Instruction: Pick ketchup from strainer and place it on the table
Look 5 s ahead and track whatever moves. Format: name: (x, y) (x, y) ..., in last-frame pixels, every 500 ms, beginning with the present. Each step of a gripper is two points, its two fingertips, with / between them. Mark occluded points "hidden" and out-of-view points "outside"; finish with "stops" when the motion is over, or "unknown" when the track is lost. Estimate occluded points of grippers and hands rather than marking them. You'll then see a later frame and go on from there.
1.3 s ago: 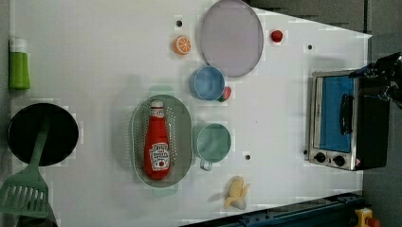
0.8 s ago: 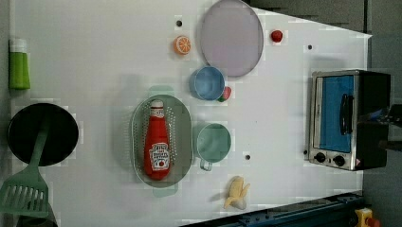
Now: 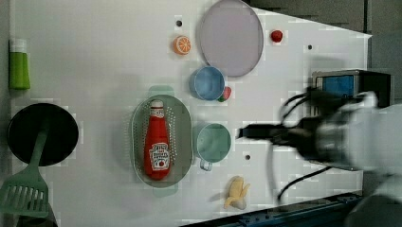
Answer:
red ketchup bottle: (157, 143) (157, 143) (157, 143) (157, 143) (156, 142) (156, 142) (166, 142) (194, 122) (251, 80) (313, 61) (325, 76)
black robot gripper: (237, 134)/(270, 139) (201, 143)/(232, 146) (164, 152)/(194, 154) (143, 156)/(170, 157) (142, 152)/(166, 153) (142, 153)/(166, 153) (149, 152)/(173, 154) (174, 131)/(199, 136) (230, 89)/(254, 98) (294, 67)/(316, 76) (307, 80)/(329, 89)

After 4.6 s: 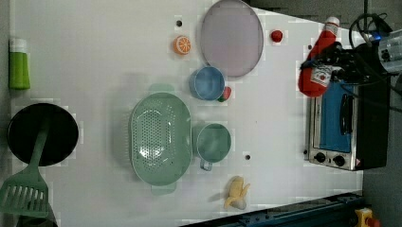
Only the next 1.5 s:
red ketchup bottle: (319, 61) (324, 78) (294, 96) (272, 100)
black robot gripper: (301, 67)/(323, 76) (307, 82)/(328, 90) (279, 102)/(299, 107) (259, 105)/(277, 110)

